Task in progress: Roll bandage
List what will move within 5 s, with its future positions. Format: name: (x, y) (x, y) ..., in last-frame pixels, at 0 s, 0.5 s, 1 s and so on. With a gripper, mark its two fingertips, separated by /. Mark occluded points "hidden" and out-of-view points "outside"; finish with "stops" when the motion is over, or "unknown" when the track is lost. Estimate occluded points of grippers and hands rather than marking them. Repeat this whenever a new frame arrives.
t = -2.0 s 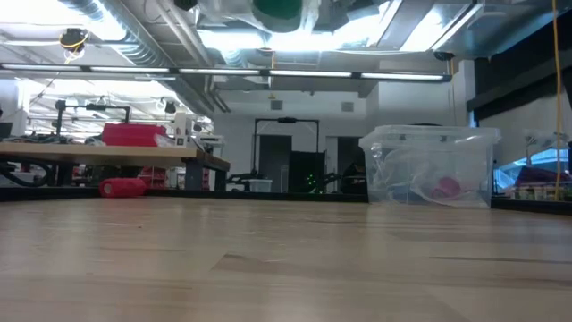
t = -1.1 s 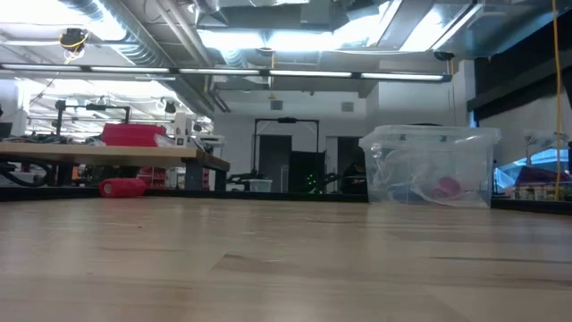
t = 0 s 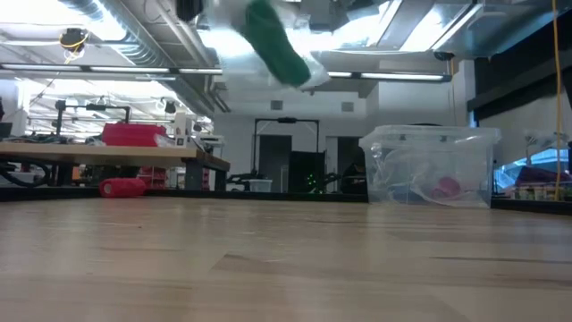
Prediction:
green bandage roll: (275, 43) (264, 38) (264, 36) (281, 32) (290, 21) (245, 51) (250, 91) (255, 131) (251, 143) (251, 143) (248, 155)
clear zip bag: (263, 32) (259, 32) (263, 33) (278, 33) (283, 30) (255, 51) (254, 84) (254, 116) (251, 125) (250, 124) (248, 142)
robot's left gripper: outside outside outside outside outside outside (206, 12)/outside (201, 78)/(197, 69) (186, 120)/(183, 115) (190, 111)/(188, 108) (179, 90)/(179, 90)
robot's right gripper: outside outside/(328, 4) outside/(312, 2) outside outside outside (307, 4)/(307, 4) (288, 52)/(288, 52) (283, 61)/(283, 61) (283, 62)/(283, 62) (285, 70)/(285, 70)

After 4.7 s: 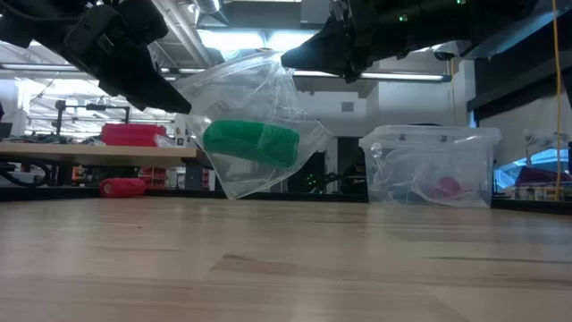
green bandage roll: (251, 143) (246, 164) (242, 184) (237, 197) (232, 198) (229, 199) (229, 199) (230, 199) (222, 199) (213, 199) (193, 166)
clear zip bag: (250, 124) (247, 154) (243, 183) (245, 199) (254, 195) (262, 193) (264, 196) (266, 197) (253, 197) (231, 191) (218, 148)
robot's left gripper: (189, 110)/(189, 110) (154, 100)/(154, 100) (159, 91)/(158, 88) (150, 123)/(132, 113) (142, 159)/(117, 152) (151, 171)/(129, 171) (236, 157)/(217, 166) (240, 241)/(216, 257) (245, 274)/(242, 277) (241, 217)/(241, 217) (240, 90)/(240, 90)
robot's right gripper: (283, 61)/(283, 62) (290, 82)/(291, 84) (289, 65)/(292, 75) (317, 71)/(310, 86) (284, 153)/(276, 142) (275, 177)/(275, 168) (308, 170)/(305, 163) (321, 181)/(317, 177) (319, 180)/(316, 176) (331, 124)/(324, 128) (337, 62)/(318, 73)

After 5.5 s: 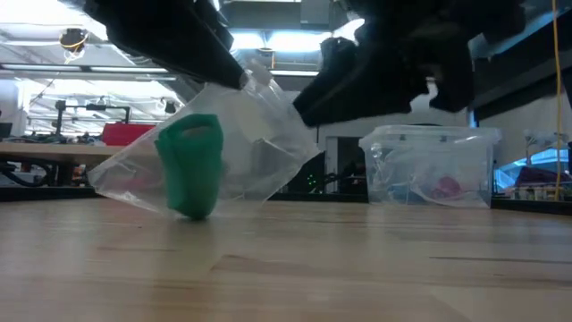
green bandage roll: (191, 165) (187, 165) (186, 167) (196, 174) (205, 186) (216, 197) (223, 198) (218, 198) (211, 196) (214, 183) (210, 173)
clear zip bag: (214, 148) (210, 147) (208, 146) (222, 145) (235, 163) (243, 188) (245, 197) (238, 196) (230, 193) (245, 163) (248, 143)
robot's left gripper: (240, 86)/(239, 86) (240, 84)/(240, 84) (234, 94)/(232, 93) (198, 84)/(185, 69) (173, 116)/(169, 113) (196, 111)/(193, 105) (181, 126)/(175, 123) (184, 126)/(179, 123) (184, 126)/(179, 123) (191, 109)/(182, 108) (207, 76)/(199, 73)
robot's right gripper: (302, 121)/(290, 113) (291, 126)/(290, 125) (299, 134)/(298, 134) (293, 116)/(293, 116) (284, 105)/(284, 105) (285, 105)/(285, 105) (329, 153)/(320, 154) (315, 220)/(299, 197) (305, 205)/(298, 190) (301, 173)/(301, 173) (284, 111)/(284, 112)

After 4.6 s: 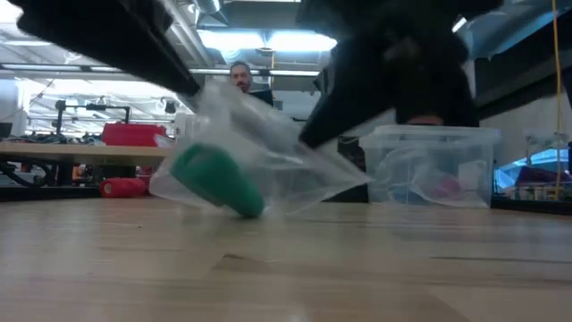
green bandage roll: (215, 180) (208, 171) (206, 172) (205, 174) (205, 172) (207, 170) (217, 167) (221, 165) (221, 165) (219, 165) (207, 165)
clear zip bag: (248, 157) (248, 140) (244, 138) (240, 136) (240, 135) (242, 133) (251, 128) (254, 127) (254, 129) (251, 131) (239, 136)
robot's left gripper: (196, 92)/(185, 91) (212, 75)/(206, 71) (204, 91)/(202, 89) (203, 94)/(201, 91) (212, 92)/(210, 84) (214, 90)/(214, 90) (218, 68)/(218, 68) (221, 70)/(221, 70) (226, 73)/(226, 73) (228, 65)/(228, 65) (226, 65)/(226, 65)
robot's right gripper: (297, 152)/(297, 152) (285, 113)/(285, 113) (288, 116)/(288, 116) (288, 116)/(288, 116) (288, 116)/(288, 116) (290, 115)/(290, 116) outside/(263, 15) (219, 24)/(222, 36) (223, 34)/(225, 41) (231, 47)/(231, 48) (250, 59)/(250, 64)

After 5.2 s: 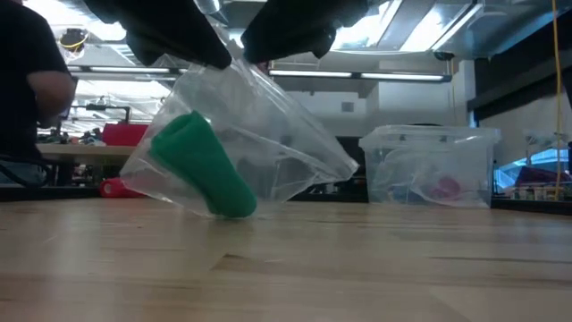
green bandage roll: (203, 165) (203, 165) (205, 165) (212, 167) (217, 169) (217, 170) (221, 171) (227, 176) (233, 181) (240, 186) (266, 202)
clear zip bag: (234, 138) (235, 138) (240, 137) (248, 138) (251, 139) (251, 140) (254, 141) (258, 145) (262, 149) (266, 153) (297, 177)
robot's left gripper: (227, 65)/(227, 65) (227, 64)/(227, 64) (227, 64)/(227, 64) (224, 61)/(224, 57) (221, 46)/(221, 34) (235, 47)/(235, 37) (234, 49)/(234, 48) (226, 58)/(226, 58) (212, 66)/(212, 66) (199, 78)/(199, 78) (209, 78)/(209, 78)
robot's right gripper: (246, 47)/(248, 60) (233, 54)/(235, 63) (228, 47)/(228, 52) (234, 57)/(234, 60) (236, 60)/(236, 62) (236, 60)/(236, 62) (236, 60)/(236, 62) (249, 76)/(249, 78) (302, 122)/(300, 123) (369, 160)/(366, 159) (394, 163)/(387, 161)

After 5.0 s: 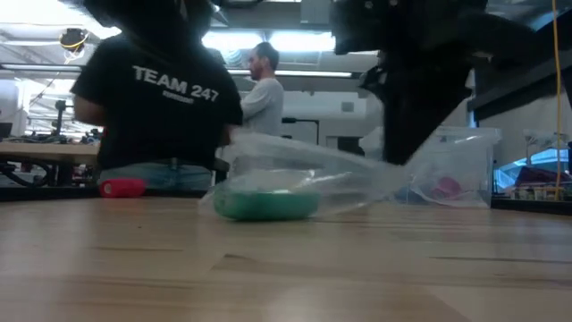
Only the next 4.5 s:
clear zip bag: (297, 177) (297, 198) stops
robot's left gripper: (209, 78)/(209, 78) (231, 109)/(231, 104) (217, 152)/(217, 152) (223, 152)/(223, 152) (242, 137)/(243, 138) (250, 136)/(252, 138) stops
robot's right gripper: (394, 163)/(387, 161) (349, 133)/(335, 133) (364, 180)/(350, 174) (383, 96)/(373, 97) (401, 62)/(402, 61) (412, 93)/(415, 90) (419, 123)/(418, 120) (416, 129)/(415, 126) (419, 128)/(418, 127) (418, 112)/(418, 111)

